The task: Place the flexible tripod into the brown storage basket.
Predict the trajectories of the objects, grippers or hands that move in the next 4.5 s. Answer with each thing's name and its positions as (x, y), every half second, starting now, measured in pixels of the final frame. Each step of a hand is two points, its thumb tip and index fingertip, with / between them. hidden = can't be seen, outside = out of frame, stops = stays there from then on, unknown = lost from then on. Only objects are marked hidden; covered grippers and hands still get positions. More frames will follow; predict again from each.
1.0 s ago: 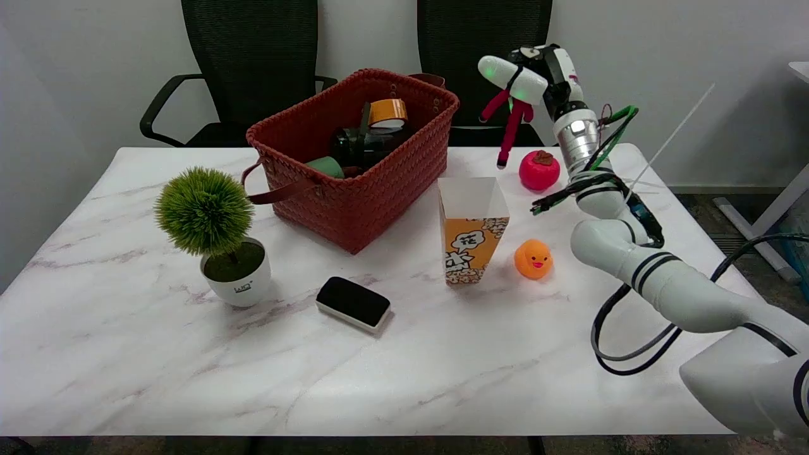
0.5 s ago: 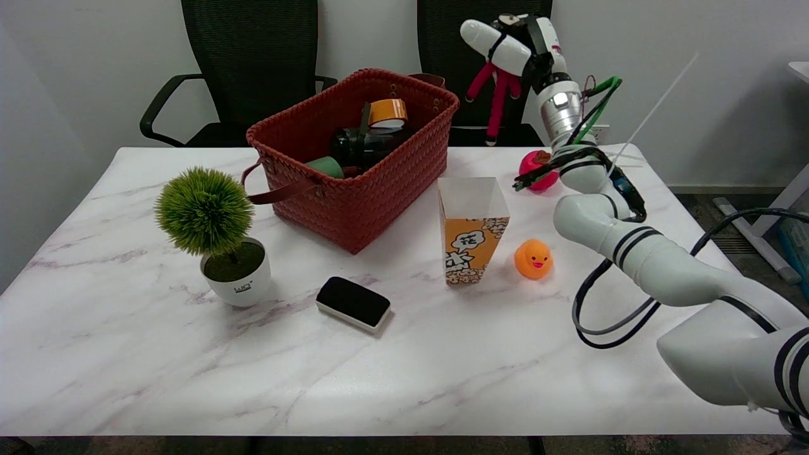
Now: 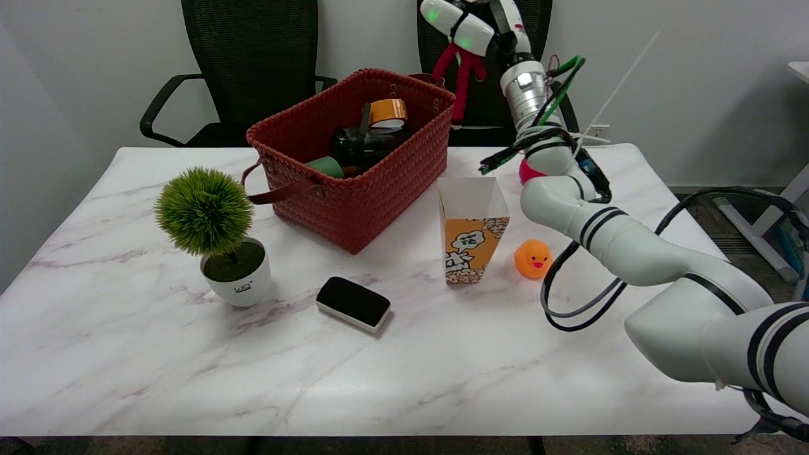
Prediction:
red flexible tripod: (461, 71) (414, 72) (368, 82) (351, 107) (345, 134) (341, 147) (344, 170) stops
white robot hand: (423, 6)/(456, 5) (370, 6)/(406, 6) (320, 19)/(358, 18) (289, 47)/(332, 45) (278, 83)/(321, 78) (277, 100)/(319, 88) (276, 98)/(322, 57) (347, 81)/(399, 38) (437, 62)/(494, 22) (527, 42)/(589, 7)

